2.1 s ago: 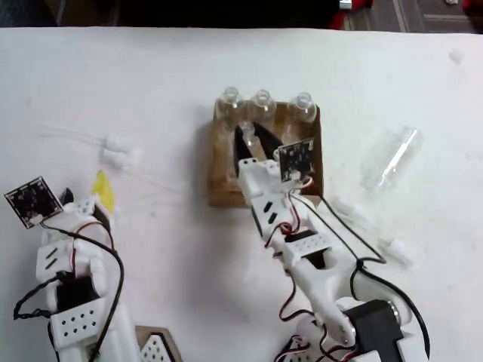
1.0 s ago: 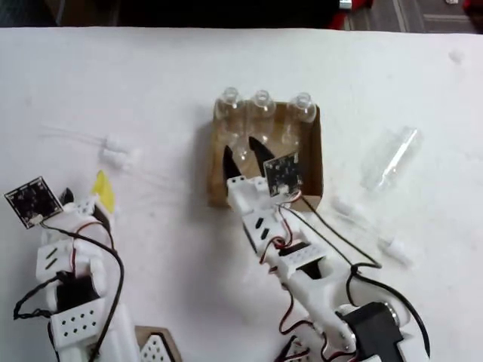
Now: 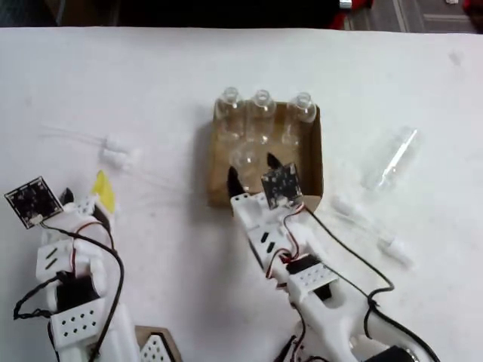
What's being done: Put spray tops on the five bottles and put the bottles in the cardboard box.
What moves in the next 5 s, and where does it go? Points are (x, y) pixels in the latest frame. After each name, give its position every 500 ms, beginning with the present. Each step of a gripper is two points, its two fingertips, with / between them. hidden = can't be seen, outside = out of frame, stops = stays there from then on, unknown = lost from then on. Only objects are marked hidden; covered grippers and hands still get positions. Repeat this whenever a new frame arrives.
clear plastic bottle: (392, 160) (392, 160) hidden hidden hidden hidden (403, 183) (406, 202) (404, 201) hidden hidden
left gripper: (68, 188)/(101, 170) (68, 188)/(101, 170) (67, 188)/(101, 170) (67, 187)/(102, 170) (69, 187)/(103, 170) (70, 186)/(105, 170) (73, 186)/(108, 171) (77, 187)/(112, 173) stops
right gripper: (232, 166)/(269, 153) (262, 143)/(294, 130) (333, 111)/(360, 109) (378, 106)/(402, 113) (387, 125)/(410, 130) (396, 144)/(419, 150) (420, 166)/(439, 174) (432, 170)/(446, 183) (408, 163)/(417, 173) (392, 186)/(397, 172) (385, 189)/(390, 166)

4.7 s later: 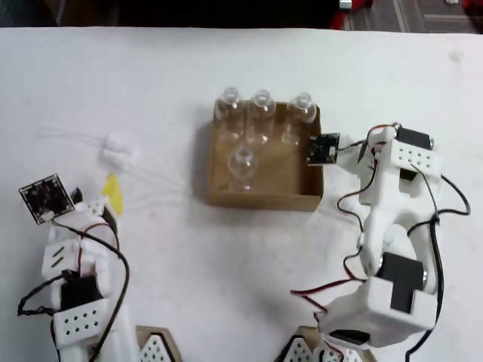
clear plastic bottle: hidden hidden (397, 195) (398, 193) (396, 189) (395, 187) (394, 188) (393, 189) (399, 183) (407, 173) hidden
right gripper: (385, 195)/(389, 172) (385, 185)/(390, 162) (385, 175)/(392, 153) (374, 163)/(399, 154) (372, 162)/(400, 161) (373, 164)/(400, 166) (372, 167)/(398, 167) (371, 168)/(393, 167) (379, 156)/(397, 157) (397, 125)/(414, 128) (395, 106)/(412, 107)

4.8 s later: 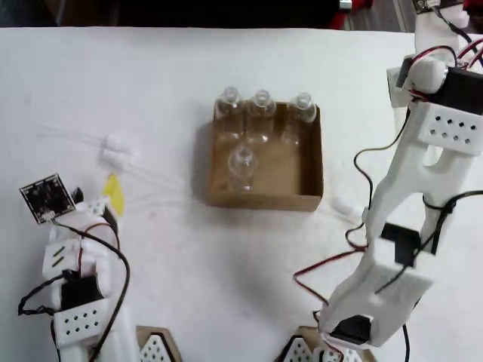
clear plastic bottle: hidden hidden hidden hidden (296, 155) (299, 153) (298, 159) (295, 165) (290, 169) (287, 172) (286, 173)
right gripper: (409, 102)/(426, 104) (375, 113)/(391, 113) (340, 114)/(353, 114) (313, 108)/(324, 109) (303, 112)/(314, 112) (306, 114)/(317, 112) (305, 122)/(315, 120) (301, 129)/(312, 128) (295, 133)/(313, 133) (289, 137)/(322, 137) (298, 147)/(338, 147)

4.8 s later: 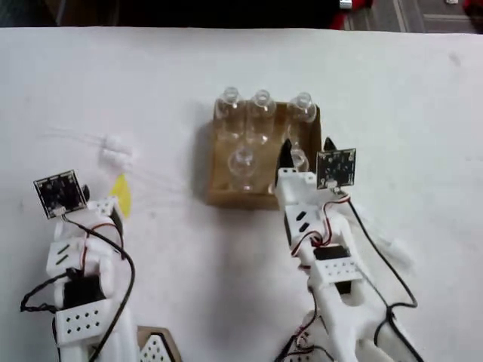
left gripper: (85, 185)/(122, 173) (85, 184)/(121, 174) (85, 184)/(120, 174) (85, 183)/(120, 175) (85, 159)/(109, 162) (85, 135)/(99, 149) (96, 127)/(105, 147) (115, 131)/(123, 153) (118, 136)/(125, 158) (119, 135)/(125, 151) (127, 104)/(135, 113)
right gripper: (288, 139)/(328, 137) (314, 159)/(353, 161) (340, 180)/(377, 184) (367, 201)/(402, 207) (365, 206)/(398, 213) (363, 211)/(395, 219) stops

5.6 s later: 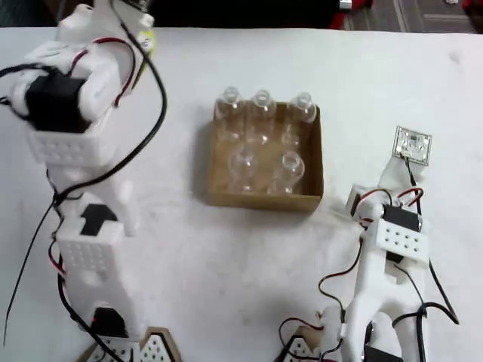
white spray top with tube: hidden (101, 32) (104, 82) (125, 80) (165, 42) (198, 19) (216, 12) (219, 25) (225, 45) (232, 65) (232, 75)
left gripper: (136, 30)/(149, 32) (83, 2)/(109, 0) (77, 53)/(102, 47) (109, 62)/(134, 57) (155, 32)/(180, 27) (188, 10)/(211, 8) (208, 2)/(229, 3) (212, 13)/(232, 14) (218, 32)/(237, 34) (225, 51)/(242, 53) (226, 58)/(245, 61)

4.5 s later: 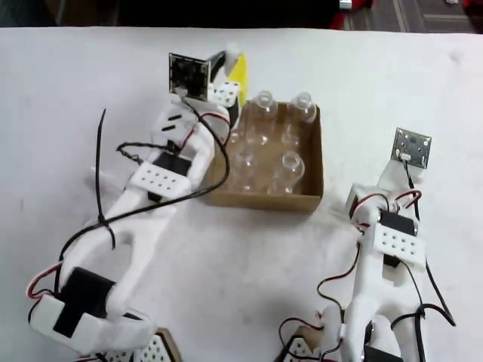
white spray top with tube: (232, 65) (232, 75) (232, 84) (232, 91) (232, 94) stops
left gripper: (225, 51)/(242, 53) (226, 58)/(245, 61) (228, 66)/(247, 70) (229, 71)/(250, 74) (223, 71)/(247, 74) (181, 106)/(204, 114) (117, 165)/(137, 182) (69, 180)/(86, 202) (70, 180)/(89, 192) (81, 180)/(102, 184) (81, 174)/(102, 175)

